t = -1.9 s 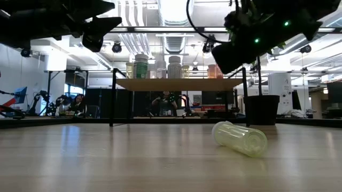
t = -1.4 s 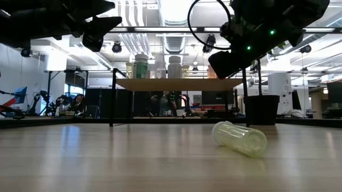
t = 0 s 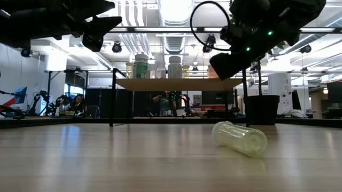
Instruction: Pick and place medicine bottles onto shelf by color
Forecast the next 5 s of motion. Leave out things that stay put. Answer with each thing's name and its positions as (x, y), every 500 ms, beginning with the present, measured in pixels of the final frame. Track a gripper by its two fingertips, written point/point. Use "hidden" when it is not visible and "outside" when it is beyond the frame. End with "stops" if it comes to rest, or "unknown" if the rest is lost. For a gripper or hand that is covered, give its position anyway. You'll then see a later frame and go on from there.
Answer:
translucent yellow pill bottle: (239, 139) (239, 139) (239, 139) (239, 139) (239, 139) (247, 138) (217, 100) (187, 62) (174, 40) (188, 42) hidden
robot's left gripper: (121, 19)/(114, 7) (121, 18)/(114, 7) (120, 19)/(114, 7) (121, 26)/(115, 14) stops
robot's right gripper: (220, 72)/(220, 72) (211, 46)/(212, 47) (199, 58)/(207, 65) (222, 77)/(238, 93) (225, 102)/(246, 117) (241, 128)/(261, 139) (257, 125)/(263, 129) (192, 64)/(198, 71) (164, 32)/(168, 38) (183, 41)/(188, 42) (190, 52)/(194, 54)

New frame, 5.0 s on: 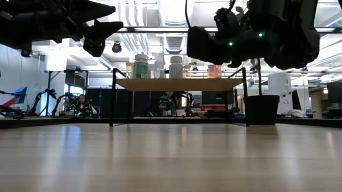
robot's right gripper: (190, 52)/(194, 54) (192, 59)/(197, 60) (195, 68)/(200, 68) (196, 73)/(201, 73) (194, 74)/(204, 74) (195, 74)/(205, 73) (195, 72)/(203, 71) (200, 74)/(200, 74) stops

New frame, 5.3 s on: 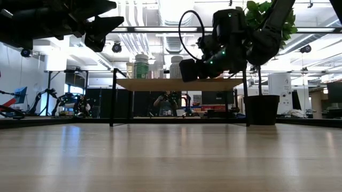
robot's left gripper: (123, 19)/(116, 7) (123, 19)/(116, 7) (127, 35)/(122, 24) (122, 44)/(117, 31) (76, 27)/(68, 17) outside outside outside outside outside outside
robot's right gripper: (200, 76)/(200, 76) (194, 48)/(194, 48) outside outside outside outside outside outside outside outside outside

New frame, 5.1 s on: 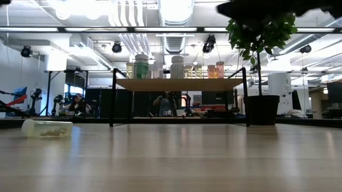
translucent yellow bottle with pills: (47, 129) (45, 130) (46, 130) (49, 129) (50, 124) (77, 67) (111, 40) (118, 38) (121, 35) stops
robot's left gripper: outside (29, 92)/(18, 88) (34, 118)/(22, 120) (38, 130)/(26, 136) (37, 126)/(31, 128) (66, 73)/(62, 68) (100, 46)/(99, 39) (107, 43)/(107, 37) (110, 40)/(109, 33) stops
robot's right gripper: outside/(219, 3) outside outside outside outside (186, 6)/(184, 14) (143, 11)/(145, 17) (126, 32)/(131, 27) (118, 44)/(123, 34) (120, 40)/(123, 35) (121, 42)/(123, 38)

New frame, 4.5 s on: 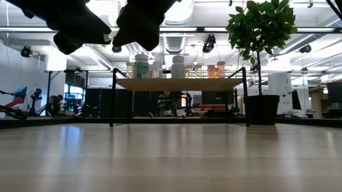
translucent yellow bottle with pills: (121, 35) (121, 35) (131, 34) (141, 33) (186, 12) (199, 43) (190, 38) (181, 32) stops
robot's left gripper: (109, 41)/(109, 34) (110, 40)/(109, 33) (111, 39)/(111, 26) (110, 25)/(109, 12) (113, 11)/outside (110, 7)/outside (111, 11)/outside (138, 19)/(139, 8) (169, 24)/(173, 12) (177, 30)/(182, 19) (179, 29)/(183, 21)
robot's right gripper: (121, 41)/(123, 35) (121, 42)/(123, 38) (124, 47)/(126, 44) (136, 40)/(139, 39) (175, 12)/(178, 15) (194, 41)/(197, 43) (177, 51)/(179, 54) (174, 28)/(175, 32) stops

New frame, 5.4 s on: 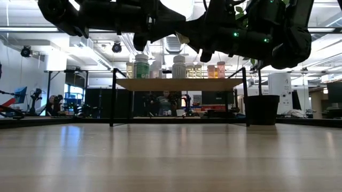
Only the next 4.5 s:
translucent yellow bottle with pills: (181, 30) (181, 30) (181, 30) (181, 30) (181, 30) (180, 31) (180, 32) (179, 34) (180, 42) (178, 49)
robot's left gripper: (179, 29)/(183, 22) (179, 29)/(183, 22) (179, 29)/(183, 22) (176, 29)/(182, 18) (176, 29)/(182, 18) (177, 27)/(182, 17) (178, 25)/(181, 20) (177, 27)/(180, 22) (179, 37)/(183, 34) (175, 48)/(178, 46)
robot's right gripper: (173, 26)/(174, 30) (173, 26)/(174, 30) (173, 26)/(174, 30) (173, 25)/(174, 29) (173, 25)/(174, 30) (173, 26)/(173, 31) (172, 28)/(173, 32) (171, 38)/(174, 46) (194, 45)/(199, 52) (208, 37)/(212, 44)

